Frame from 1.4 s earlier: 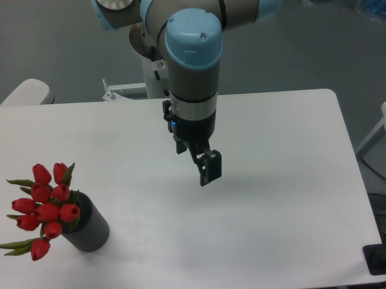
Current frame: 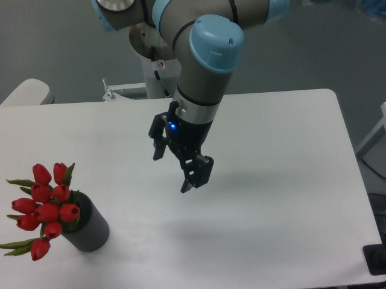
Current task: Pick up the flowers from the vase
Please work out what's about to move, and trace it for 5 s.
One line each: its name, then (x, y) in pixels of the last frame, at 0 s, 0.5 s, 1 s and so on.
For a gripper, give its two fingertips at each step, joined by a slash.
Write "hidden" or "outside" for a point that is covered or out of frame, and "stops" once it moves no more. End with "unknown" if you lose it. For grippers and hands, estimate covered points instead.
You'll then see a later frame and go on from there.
gripper: (185, 188)/(159, 159) (171, 193)/(142, 164) (164, 193)/(132, 166) (137, 183)/(109, 155) (107, 180)/(83, 150) (98, 200)/(75, 168) (96, 211)/(71, 179) (91, 218)/(68, 186) (78, 222)/(58, 189) (70, 220)/(56, 196) (68, 219)/(58, 202)

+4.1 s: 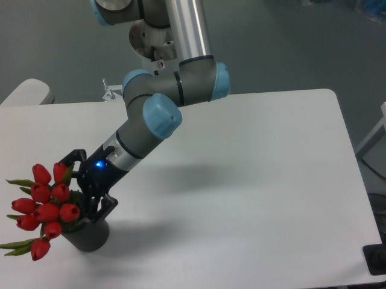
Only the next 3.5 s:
red tulip bouquet: (48, 210) (47, 208) (47, 207) (41, 202) (26, 185) (41, 178) (86, 183) (129, 191)
gripper: (77, 222)/(57, 189) (69, 220)/(56, 198) (68, 219)/(58, 203) (62, 213)/(52, 197) (36, 195)/(22, 178) (51, 191)/(35, 173) (94, 194)/(77, 178) (134, 206)/(118, 191)

